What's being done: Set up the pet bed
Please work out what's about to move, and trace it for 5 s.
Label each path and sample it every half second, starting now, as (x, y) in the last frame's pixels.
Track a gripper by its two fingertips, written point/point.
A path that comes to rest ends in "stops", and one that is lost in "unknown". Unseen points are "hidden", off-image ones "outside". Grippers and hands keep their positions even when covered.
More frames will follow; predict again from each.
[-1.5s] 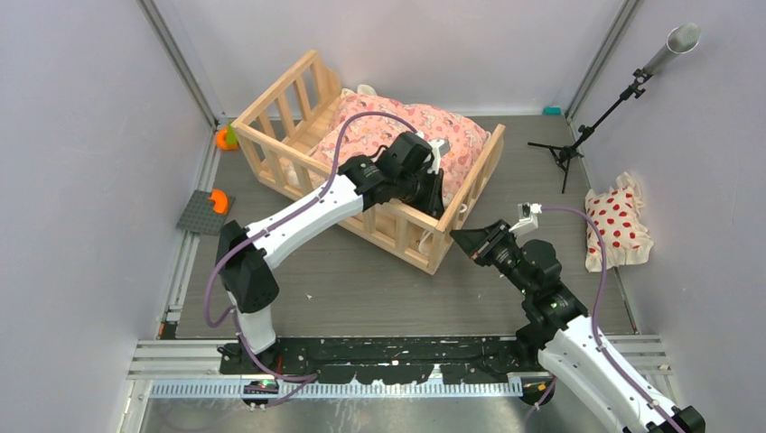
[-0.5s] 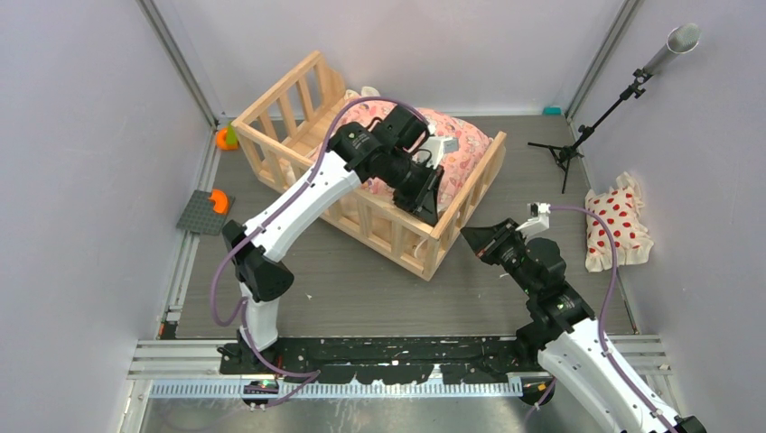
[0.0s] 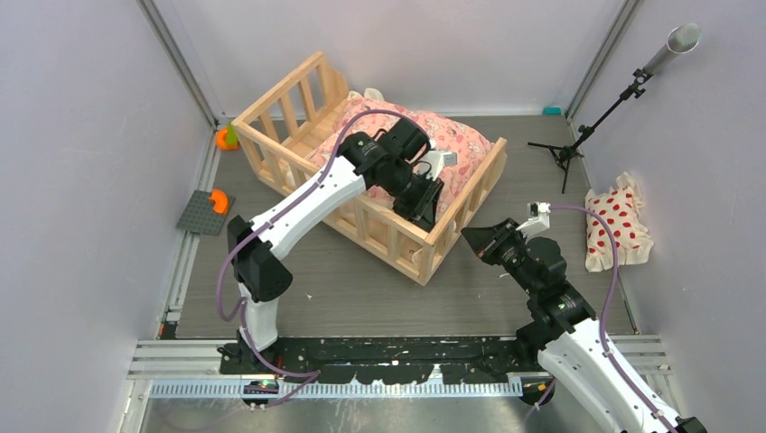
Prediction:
robot's left gripper: (432, 236)/(435, 238) (417, 226)/(418, 226) (399, 207)/(400, 207) (409, 211)/(410, 212) (420, 180)/(420, 181) (426, 217)/(427, 217) (428, 212)/(428, 213) (430, 215)/(431, 215) (426, 217)/(426, 218) (426, 202)/(427, 202) (421, 210)/(422, 210)

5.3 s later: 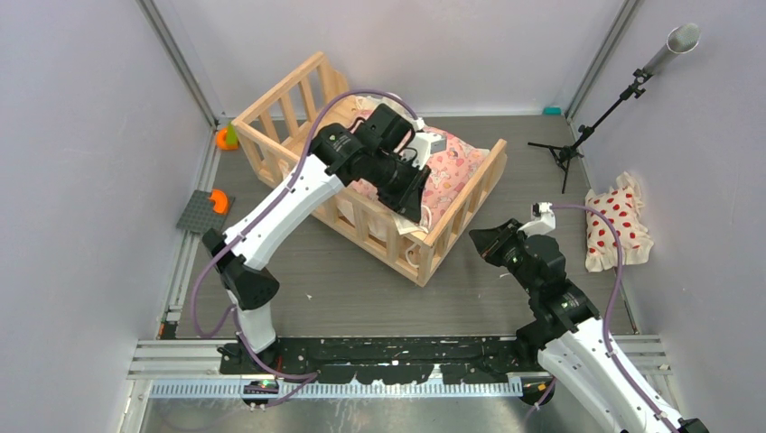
robot's left gripper: (418, 218)/(420, 220) (424, 227)/(426, 228) (417, 219)/(427, 228) (394, 173)/(418, 198) (368, 257)/(385, 275) (400, 262)/(413, 276) (400, 244)/(415, 256) (400, 248)/(415, 260) (404, 238)/(419, 250) (411, 234)/(427, 247) (419, 233)/(428, 240)
robot's right gripper: (471, 233)/(473, 234) (471, 233)/(473, 234) (471, 233)/(474, 234) (472, 235)/(475, 236) (473, 232)/(476, 234) (473, 235)/(477, 236) (465, 237)/(469, 238) (443, 244)/(446, 244) stops

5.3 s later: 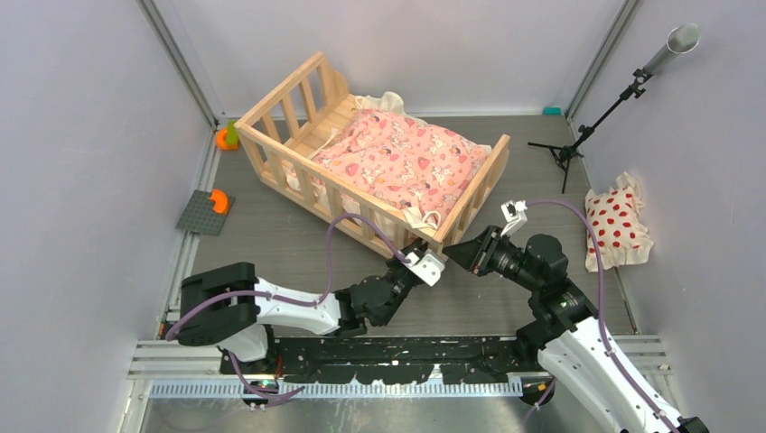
robot's left gripper: (423, 235)/(427, 237) (423, 243)/(425, 245) (412, 280)/(413, 281) (405, 295)/(406, 296) (398, 296)/(399, 297) (393, 284)/(402, 293) (401, 254)/(420, 265) (413, 246)/(431, 253) (419, 258)/(434, 265) (421, 261)/(437, 267) (430, 260)/(434, 262)

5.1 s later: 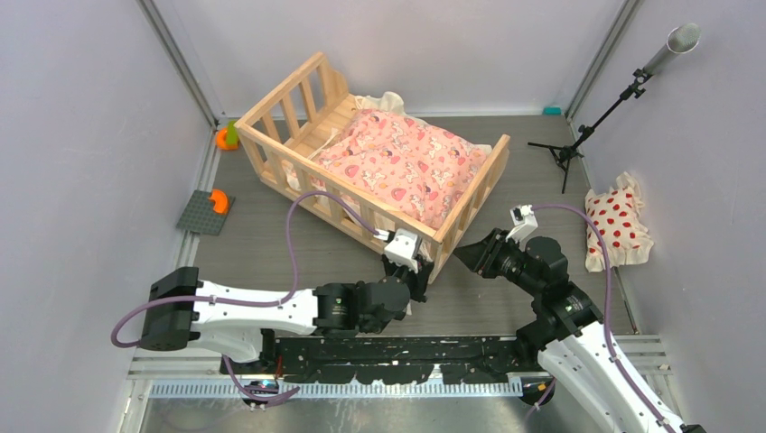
robot's left gripper: (430, 260)/(433, 261) (411, 271)/(412, 272) (372, 298)/(373, 298) (328, 297)/(329, 297) (324, 285)/(342, 287) (356, 277)/(377, 285) (367, 275)/(387, 284) (372, 278)/(388, 285) (372, 281)/(386, 287) (384, 281)/(399, 290) (392, 285)/(406, 295)
robot's right gripper: (454, 251)/(459, 252) (455, 251)/(459, 252) (454, 252)/(459, 252) (454, 252)/(459, 253) (450, 246)/(460, 249) (441, 240)/(448, 249) (431, 241)/(434, 253) (424, 236)/(424, 238) (448, 229)/(448, 229) (459, 223)/(459, 223) (460, 215)/(461, 215)

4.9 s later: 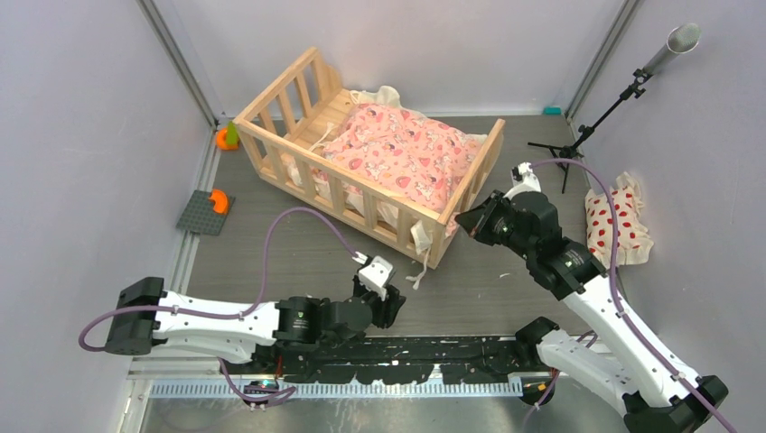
robot's left gripper: (390, 285)/(405, 296) (396, 282)/(412, 296) (407, 271)/(424, 287) (412, 270)/(428, 286) (404, 266)/(421, 281) (400, 265)/(416, 279) (401, 264)/(417, 279) (407, 256)/(423, 272) (425, 251)/(437, 266) (432, 251)/(442, 262) (444, 252)/(446, 254)
robot's right gripper: (460, 217)/(460, 217) (464, 210)/(465, 210) (485, 221)/(490, 222) (483, 235)/(492, 238) (456, 251)/(465, 250) (453, 244)/(462, 241) (457, 240)/(460, 239) (465, 227)/(466, 226) (463, 233)/(464, 232) stops

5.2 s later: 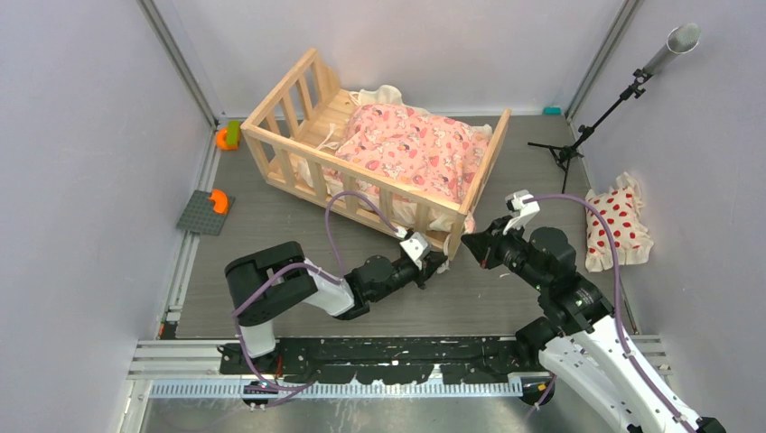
robot's left gripper: (446, 252)/(447, 253) (437, 253)/(437, 254) (429, 253)/(430, 254) (426, 249)/(426, 250) (421, 249)/(421, 250) (421, 251)/(421, 252) (421, 251)/(422, 252) (421, 252)/(421, 253) (410, 246)/(410, 247) (392, 260)/(393, 261) (384, 277)/(385, 278)
robot's right gripper: (463, 237)/(464, 237) (477, 234)/(478, 234) (486, 222)/(487, 222) (491, 213)/(492, 212) (514, 191)/(526, 190) (503, 225)/(524, 228) (468, 250)/(490, 251) (472, 235)/(479, 235) (509, 197)/(513, 197) (524, 195)/(536, 196) (489, 200)/(498, 202)

